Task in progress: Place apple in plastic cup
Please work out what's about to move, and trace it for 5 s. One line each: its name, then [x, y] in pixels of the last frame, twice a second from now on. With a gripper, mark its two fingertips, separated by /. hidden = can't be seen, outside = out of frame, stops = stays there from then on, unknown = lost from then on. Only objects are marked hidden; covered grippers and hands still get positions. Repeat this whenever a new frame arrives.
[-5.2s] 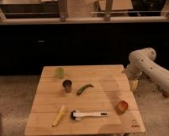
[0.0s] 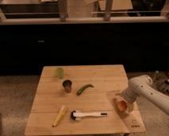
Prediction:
red apple: [122, 106] [120, 103] [119, 100] [117, 98] [116, 95] [114, 92] [113, 90] [111, 87] [110, 84] [108, 82] [106, 79]
robot's right gripper: [127, 110]/[116, 95] [127, 111]/[115, 97] [126, 111]/[115, 98] [122, 108]/[118, 102] [124, 104]/[123, 102] [123, 99]/[122, 98] [118, 93]/[117, 92] [114, 89]/[113, 88] [113, 87]/[112, 86] [109, 84]/[108, 83] [106, 81]/[105, 80]

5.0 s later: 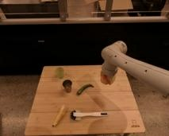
red apple: [106, 79] [103, 78] [100, 77] [96, 76] [93, 75] [89, 74] [86, 73] [82, 73] [79, 72] [75, 71] [72, 70]
robot's right gripper: [106, 81]/[105, 80] [103, 80]/[102, 79] [100, 78]/[99, 77] [95, 78]/[94, 77] [91, 76]/[90, 76] [87, 75]/[86, 75] [85, 74]/[84, 74] [80, 73]/[79, 73] [75, 73]/[74, 72] [74, 72]/[73, 72] [71, 73]/[70, 72]

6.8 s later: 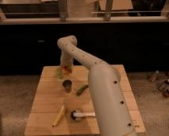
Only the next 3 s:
red apple: [67, 69] [66, 69] [66, 69] [66, 68] [64, 66] [62, 65] [60, 64]
robot's right gripper: [66, 73]/[64, 72] [65, 72]/[64, 72] [65, 72]/[64, 72] [65, 72]/[64, 72] [64, 69]/[63, 68] [61, 67]/[60, 66] [57, 66]/[56, 65]

